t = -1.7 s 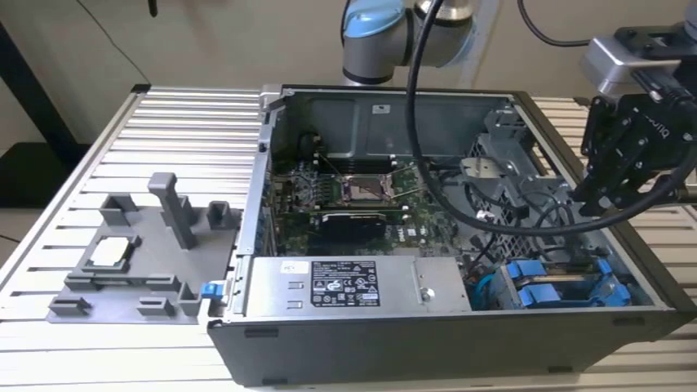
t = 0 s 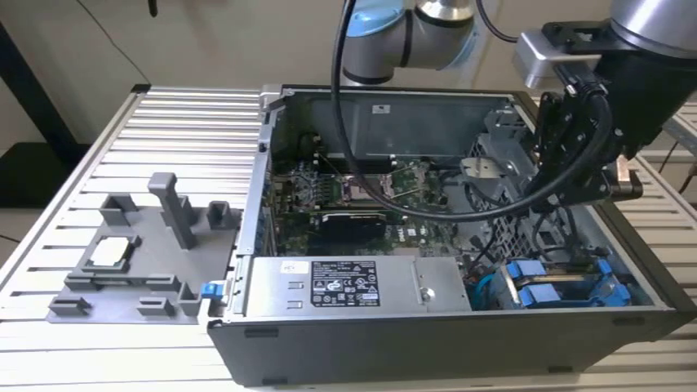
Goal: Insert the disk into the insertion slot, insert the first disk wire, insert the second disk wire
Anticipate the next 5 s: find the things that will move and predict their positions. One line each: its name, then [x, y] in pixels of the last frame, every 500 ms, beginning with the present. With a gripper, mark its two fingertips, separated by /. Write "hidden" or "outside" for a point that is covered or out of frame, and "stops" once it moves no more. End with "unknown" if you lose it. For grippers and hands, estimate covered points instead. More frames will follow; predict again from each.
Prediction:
gripper: [534, 195]/[541, 208] [534, 195]/[540, 208] [534, 201]/[541, 214] [524, 199]/[531, 211] [520, 200]/[527, 211] [519, 201]/[527, 213] [520, 203]/[528, 214] [520, 205]/[529, 216] [521, 210]/[524, 215] stops

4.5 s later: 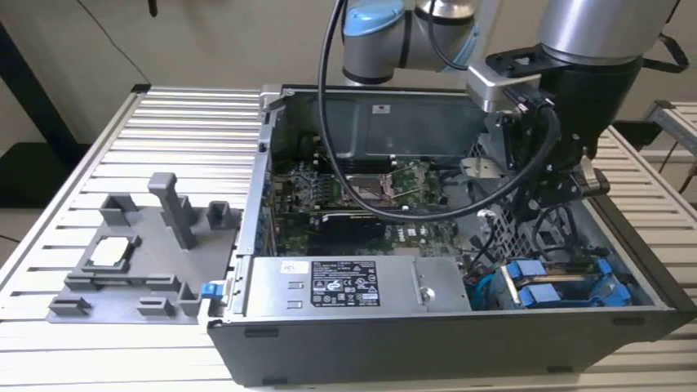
black disk wire with white tag: [487, 209] [488, 209] [493, 210] [500, 213] [506, 216] [510, 217] [512, 219] stops
gripper: [522, 211]/[525, 215] [524, 212]/[527, 216] [532, 218]/[536, 222] [542, 225]/[545, 229] [551, 233]/[555, 237] [560, 241]/[564, 246] [569, 249]/[573, 254] stops

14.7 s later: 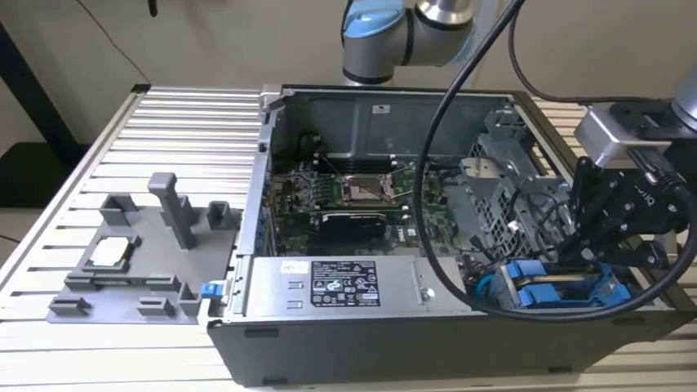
black disk wire with white tag: [516, 222] [516, 222] [516, 222] [516, 222] [515, 221] [514, 220] [508, 216] [498, 211] stops
gripper: [567, 252]/[570, 257] [567, 253]/[569, 258] [565, 254]/[568, 259] [565, 254]/[568, 259] [566, 253]/[569, 257] [572, 246]/[575, 251] [573, 243]/[577, 250] [578, 231]/[585, 242] [567, 226]/[573, 238] [547, 222]/[553, 234] [539, 217]/[545, 227]

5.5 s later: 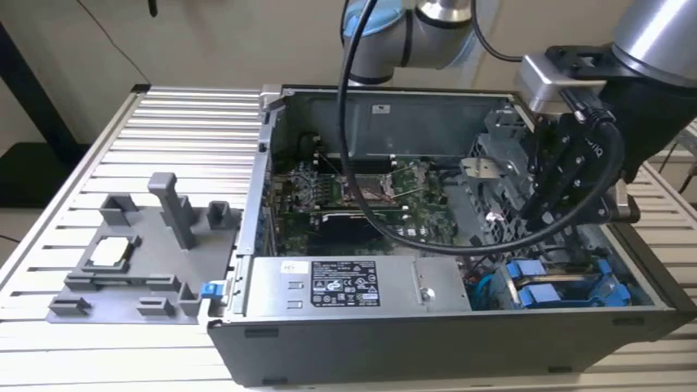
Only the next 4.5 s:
black disk wire with white tag: [498, 211] [498, 211] [498, 211] [498, 211] [498, 211] [499, 211] [502, 212] [509, 216] [514, 219] [516, 221]
gripper: [530, 215]/[535, 225] [530, 216]/[535, 227] [528, 217]/[534, 227] [527, 216]/[533, 226] [528, 214]/[534, 224] [530, 217]/[533, 222] [534, 224]/[537, 228] [546, 239]/[549, 244] [555, 250]/[558, 255] [554, 254]/[557, 259]

